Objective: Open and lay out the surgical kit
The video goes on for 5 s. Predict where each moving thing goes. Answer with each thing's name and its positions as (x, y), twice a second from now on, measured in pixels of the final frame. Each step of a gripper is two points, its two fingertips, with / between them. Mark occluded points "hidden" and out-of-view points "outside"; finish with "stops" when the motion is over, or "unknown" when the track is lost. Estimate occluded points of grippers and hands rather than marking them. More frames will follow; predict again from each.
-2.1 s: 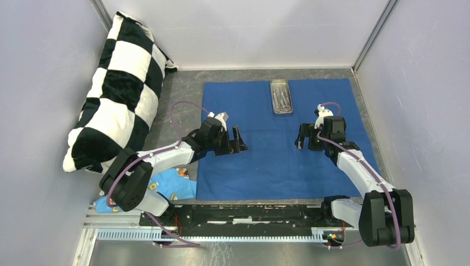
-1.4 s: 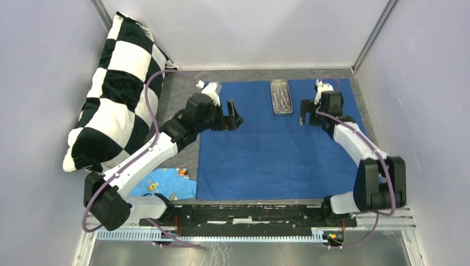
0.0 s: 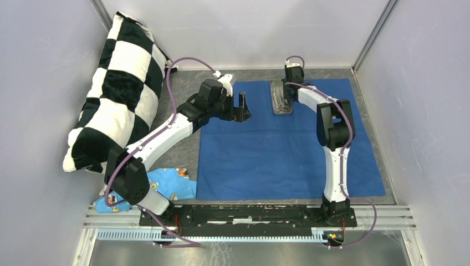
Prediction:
metal instrument tray: (281, 97) (287, 112) (305, 150) (321, 157) (325, 160) stops
steel ring-handled forceps: (281, 98) (287, 113) (304, 151) (320, 159) (324, 162) (324, 162) (324, 162) (324, 162) (324, 162) (311, 148) (265, 115)
steel surgical scissors: (281, 98) (287, 113) (304, 151) (320, 159) (325, 162) stops
robot's left gripper: (233, 113)/(251, 116) (233, 112)/(250, 114) (231, 108)/(249, 111) (231, 107)/(248, 110) (232, 108)/(249, 111) (233, 109)/(250, 112) (234, 109)/(251, 113) (234, 109)/(251, 113) (235, 109)/(251, 113) (235, 110)/(251, 113) (221, 99)/(230, 99)
robot's right gripper: (290, 96)/(290, 96) (296, 107)/(296, 107) (316, 149)/(316, 149) (337, 165)/(337, 165) (335, 155)/(346, 161) (328, 151)/(337, 154) (323, 153)/(331, 156) (326, 155)/(329, 156) (331, 153)/(331, 153) (321, 139)/(321, 139) (257, 104)/(257, 104)

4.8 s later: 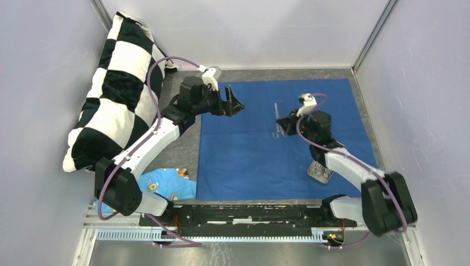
steel ring-handled forceps: (278, 121) (240, 101) (234, 101) (240, 100) (241, 99) (239, 100) (239, 100) (240, 100) (241, 100) (240, 101) (232, 108)
robot's left gripper: (228, 105)/(243, 107) (221, 95)/(231, 95) (238, 100)/(241, 103) (240, 101)/(242, 105) (241, 101)/(242, 104) (243, 104)/(243, 105) (243, 104)/(243, 105) (243, 104)/(244, 106) (244, 106)/(245, 107) (243, 107)/(244, 108) (233, 111)/(235, 110)
robot's right gripper: (278, 120)/(278, 120) (239, 99)/(239, 99) (233, 100)/(233, 100) (240, 99)/(240, 99) (240, 100)/(240, 100) (239, 100)/(239, 100) (239, 100)/(239, 100) (241, 99)/(241, 99) (241, 99)/(241, 99) (240, 102)/(240, 101) (251, 107)/(259, 106)

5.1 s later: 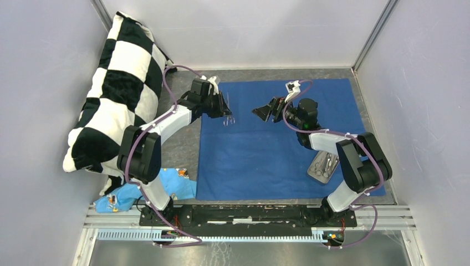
steel ring-handled forceps: (228, 111) (220, 109) (217, 103) (222, 117) (230, 141) (229, 147) (228, 154) (228, 160) (227, 166) stops
robot's left gripper: (229, 115)/(231, 114) (222, 106)/(225, 106) (215, 105)/(217, 104) (221, 120)/(223, 119) (224, 147)/(226, 146) (223, 167)/(225, 166) (223, 169)/(229, 166) (219, 156)/(238, 147) (223, 97)/(244, 96) (221, 108)/(241, 113) (223, 107)/(243, 112)
robot's right gripper: (253, 110)/(263, 108) (262, 118)/(276, 114) (263, 119)/(278, 115) (263, 119)/(279, 115) (264, 117)/(280, 113) (266, 117)/(282, 113) (266, 117)/(283, 113) (277, 114)/(295, 109) (310, 143)/(331, 145) (328, 158)/(337, 162) (334, 154)/(342, 157)

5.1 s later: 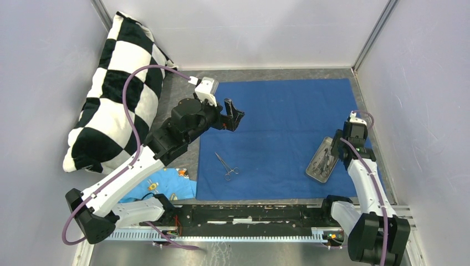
robot's right gripper: (333, 150)/(342, 154) (327, 149)/(333, 151) (329, 148)/(334, 151) (326, 152)/(332, 154) (322, 155)/(326, 157) (321, 156)/(327, 157) (322, 155)/(326, 156) (328, 155)/(328, 155) (331, 153)/(331, 153) (325, 153)/(325, 153) (319, 155)/(328, 157)

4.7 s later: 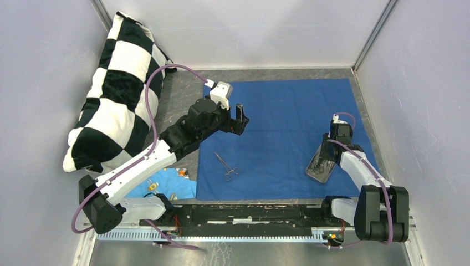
steel surgical scissors: (324, 160) (324, 160) (324, 160) (324, 160) (324, 160) (324, 160) (324, 160) (324, 160) (314, 156) (285, 145) (255, 156)
robot's left gripper: (229, 113)/(248, 119) (229, 113)/(248, 119) (229, 113)/(248, 119) (229, 113)/(248, 119) (229, 114)/(248, 120) (229, 115)/(249, 121) (229, 115)/(249, 121) (229, 115)/(249, 121) (229, 115)/(249, 121) (227, 113)/(246, 119) (210, 74)/(233, 77)
robot's right gripper: (322, 155)/(326, 156) (319, 156)/(325, 158) (317, 158)/(323, 159) (322, 158)/(322, 158) (328, 152)/(328, 152) (326, 154)/(327, 154) (324, 154)/(327, 155) (325, 154)/(325, 154) (329, 146)/(329, 146) (286, 139)/(286, 139) (248, 156)/(248, 156)

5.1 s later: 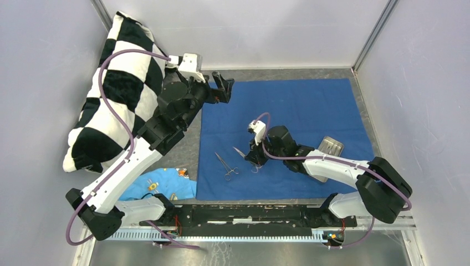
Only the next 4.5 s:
steel surgical scissors: (248, 159) (249, 132) (254, 100) (254, 100) (251, 102) (250, 101) (244, 107) (233, 131) (236, 155) (237, 155)
robot's left gripper: (210, 76)/(233, 79) (226, 93)/(246, 101) (236, 93)/(250, 106) (250, 100)/(255, 113) (253, 104)/(255, 112) (254, 106)/(254, 108) (253, 104)/(253, 104) (234, 139)/(234, 139) (236, 156)/(236, 156) (238, 157)/(238, 157)
robot's right gripper: (245, 157)/(245, 157) (246, 118)/(246, 118) (249, 89)/(249, 89) (256, 96)/(256, 96) (250, 100)/(250, 100) (249, 101)/(249, 101) (251, 100)/(249, 94) (259, 100)/(269, 96) (264, 119)/(278, 114) (264, 117)/(278, 112)

